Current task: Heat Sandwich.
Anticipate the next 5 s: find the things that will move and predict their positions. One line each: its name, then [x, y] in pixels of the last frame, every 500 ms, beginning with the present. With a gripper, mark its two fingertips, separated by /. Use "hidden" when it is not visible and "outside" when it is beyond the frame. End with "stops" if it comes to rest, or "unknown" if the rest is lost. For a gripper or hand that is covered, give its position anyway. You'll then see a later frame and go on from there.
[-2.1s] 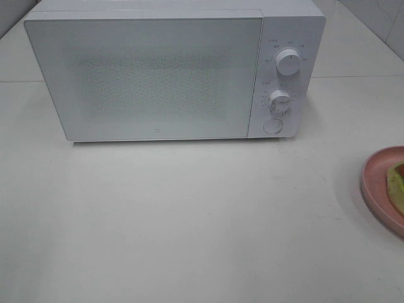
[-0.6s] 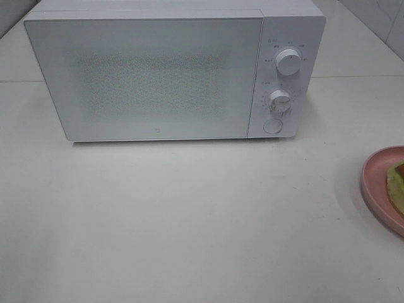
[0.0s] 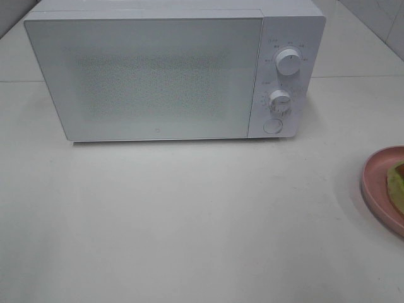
black robot gripper: outside outside [370, 60]/[369, 72] [357, 77]/[358, 88] [326, 117]/[332, 109] [295, 157]/[306, 131] [292, 150]/[302, 128] [315, 164]/[310, 124] [316, 162]/[314, 142] [303, 159]/[303, 151] [288, 161]/[288, 155]

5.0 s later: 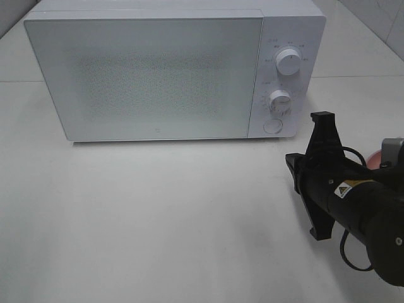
white microwave door: [151, 80] [151, 80] [151, 80] [151, 80] [151, 80] [145, 93] [128, 116] [95, 136] [90, 139] stops
black robot gripper: [287, 161]/[287, 155] [288, 150]/[288, 144] [279, 133]/[279, 128] [272, 129]/[272, 124] [270, 127]/[270, 123] [268, 127]/[268, 122] [267, 127]/[267, 122] [268, 127]/[268, 123] [270, 128]/[270, 123] [269, 138]/[278, 148] [268, 148]/[287, 172]

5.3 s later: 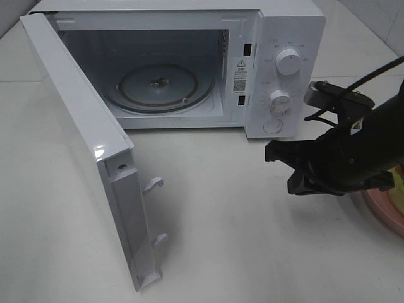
black robot gripper: [267, 153]/[292, 187] [295, 178]/[320, 205] [315, 193]/[345, 202] [327, 193]/[363, 180] [342, 195]/[379, 180] [353, 197]/[391, 181] [349, 203]/[391, 188] [346, 208]/[391, 194] [359, 211]/[386, 202] [372, 209]/[380, 201] [384, 206]/[391, 198]

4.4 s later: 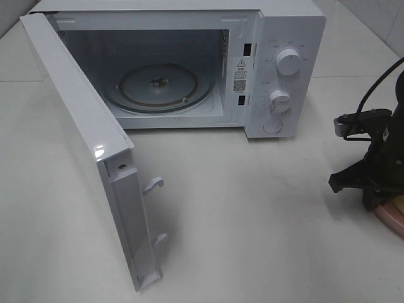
pink plate with sandwich: [403, 191] [403, 188] hidden hidden hidden hidden [403, 165] [389, 166] [363, 166] [322, 162] [285, 156]
black robot gripper: [369, 209]/[377, 201] [381, 208]/[388, 199] [400, 201]/[403, 193] [400, 199]/[403, 192] [401, 198]/[403, 191] [399, 200]/[403, 193] [399, 201]/[403, 193] [395, 202]/[399, 194] [383, 202]/[386, 193] [358, 194]/[360, 186] [331, 184]/[333, 175]

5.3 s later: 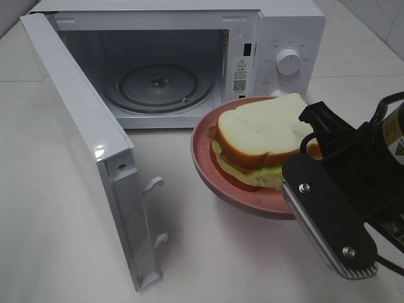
pink plate with sandwich: [262, 155] [242, 156] [236, 163] [220, 156] [199, 140] [178, 124] [158, 107] [149, 97] [149, 91] [149, 86] [153, 82]
black robot gripper: [314, 181]/[316, 172] [299, 178]/[301, 169] [295, 181]/[296, 172] [276, 171]/[277, 162] [250, 153]/[252, 145] [226, 135]/[228, 128] [202, 118]/[203, 111] [191, 109]/[192, 102] [188, 105]/[189, 98] [185, 101]/[186, 95] [183, 99]/[184, 93]

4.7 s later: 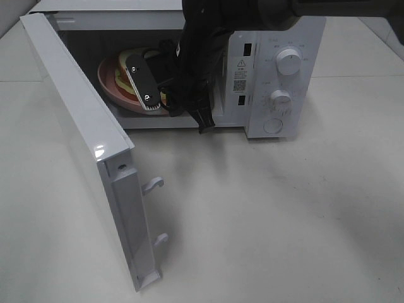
pink plate with sandwich: [149, 83] [155, 82] [159, 83] stops
black robot gripper: [183, 98]/[184, 92] [182, 100]/[184, 93] [182, 104]/[183, 94] [181, 113]/[183, 93] [188, 121]/[190, 94] [203, 128]/[206, 98] [219, 134]/[223, 104] [238, 150]/[243, 117] [262, 171]/[270, 135] [284, 188]/[303, 151] [324, 192]/[352, 157]

